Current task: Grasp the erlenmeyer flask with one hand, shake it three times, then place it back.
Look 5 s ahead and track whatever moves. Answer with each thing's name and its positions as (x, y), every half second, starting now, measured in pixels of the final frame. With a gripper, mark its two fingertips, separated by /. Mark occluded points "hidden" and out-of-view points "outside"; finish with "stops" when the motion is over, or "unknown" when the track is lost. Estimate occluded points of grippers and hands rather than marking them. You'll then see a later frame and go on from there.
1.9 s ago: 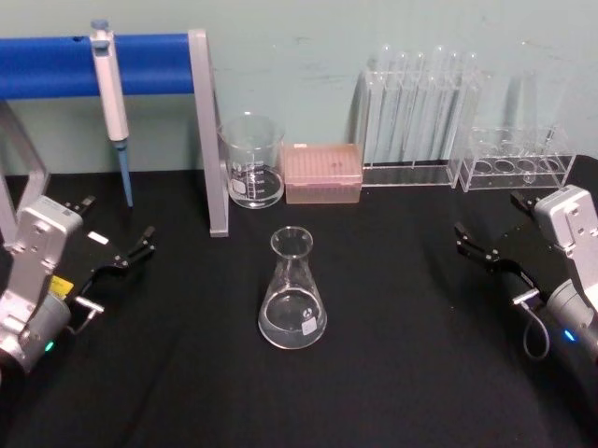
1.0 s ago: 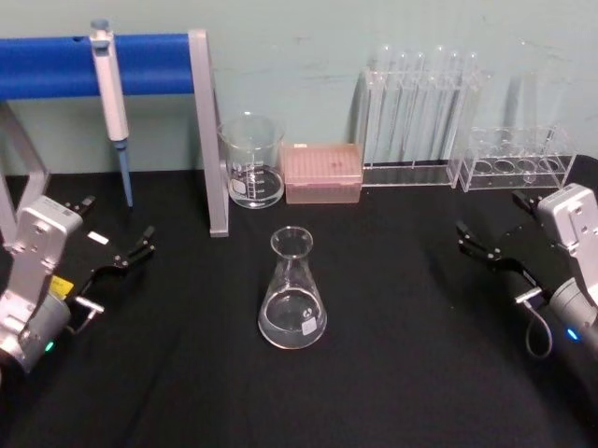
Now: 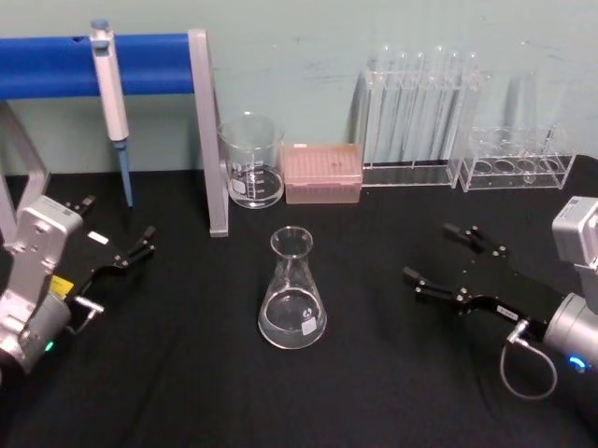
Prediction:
robot's right gripper: (409, 273)/(448, 232) (374, 280)/(407, 234) (343, 287)/(372, 238) (316, 284)/(342, 235) (299, 275)/(324, 227) (288, 270)/(312, 223) (280, 274)/(303, 226) (278, 275)/(301, 228) (278, 275)/(302, 228) (281, 267)/(297, 234) (284, 261)/(295, 239)

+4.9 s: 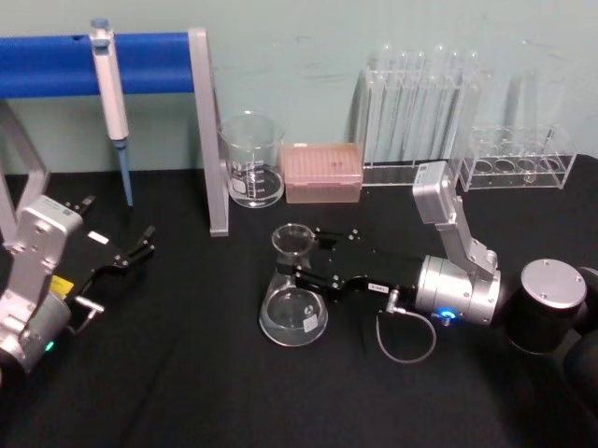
clear glass erlenmeyer flask: (293, 291) (293, 291) (286, 279) (302, 261) (324, 241) (346, 221) (312, 237) (265, 263) (258, 266) (322, 242) (401, 221)
robot's right gripper: (284, 261)/(295, 240) (284, 261)/(295, 239) (277, 251)/(288, 229) (292, 215)/(305, 193) (337, 177)/(356, 157) (355, 180)/(376, 163) (322, 194)/(341, 175) (253, 228)/(269, 204) (242, 237)/(258, 212) (319, 204)/(339, 183) (417, 182)/(441, 165)

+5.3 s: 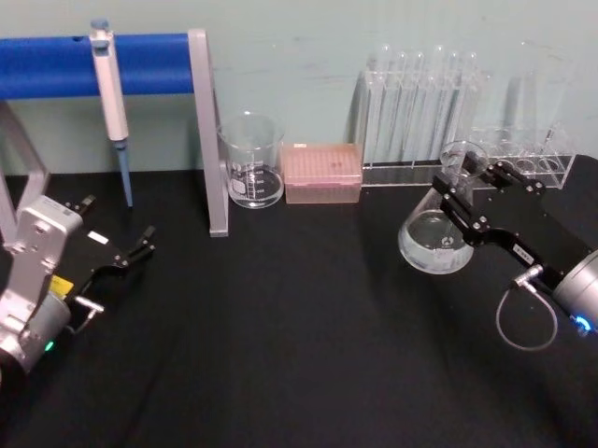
clear glass erlenmeyer flask: (443, 214) (404, 217) (311, 233) (274, 244) (299, 238) (364, 222) (415, 213) (416, 215) (354, 221) (297, 231) (283, 235)
robot's right gripper: (445, 178)/(470, 163) (403, 181)/(427, 164) (305, 199)/(325, 178) (255, 214)/(273, 190) (260, 209)/(278, 186) (343, 184)/(364, 165) (429, 177)/(454, 161) (420, 178)/(443, 162) (346, 184)/(366, 165) (275, 202)/(293, 179) (260, 206)/(277, 182)

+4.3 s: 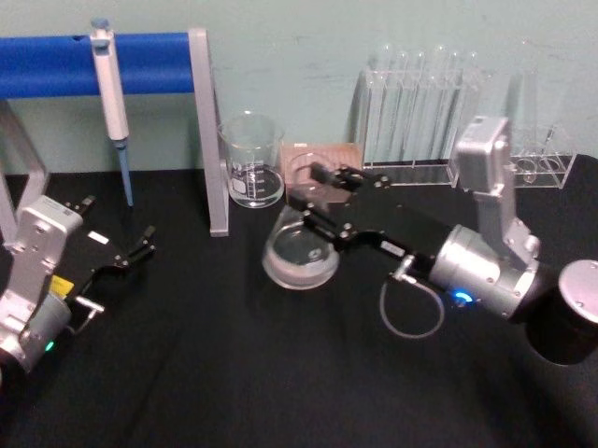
clear glass erlenmeyer flask: (303, 229) (288, 233) (274, 238) (269, 247) (272, 259) (274, 271) (277, 282) (279, 290) (282, 296) stops
robot's right gripper: (297, 194)/(316, 173) (263, 206)/(280, 182) (259, 205)/(276, 182) (258, 210)/(275, 188) (261, 225)/(276, 204) (262, 239)/(277, 218) (265, 251)/(279, 229) (267, 259)/(281, 238) (269, 264)/(283, 243) (270, 268)/(284, 248) (271, 270)/(285, 249)

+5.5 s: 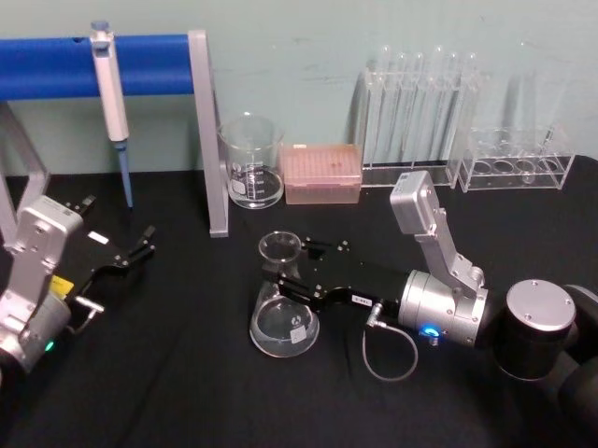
robot's right gripper: (271, 271)/(285, 250) (267, 281)/(289, 247) (264, 285)/(294, 240) (264, 285)/(294, 240) (276, 299)/(306, 254) (317, 295)/(349, 250) (364, 252)/(406, 217) (385, 226)/(434, 201) (393, 223)/(442, 202) stops

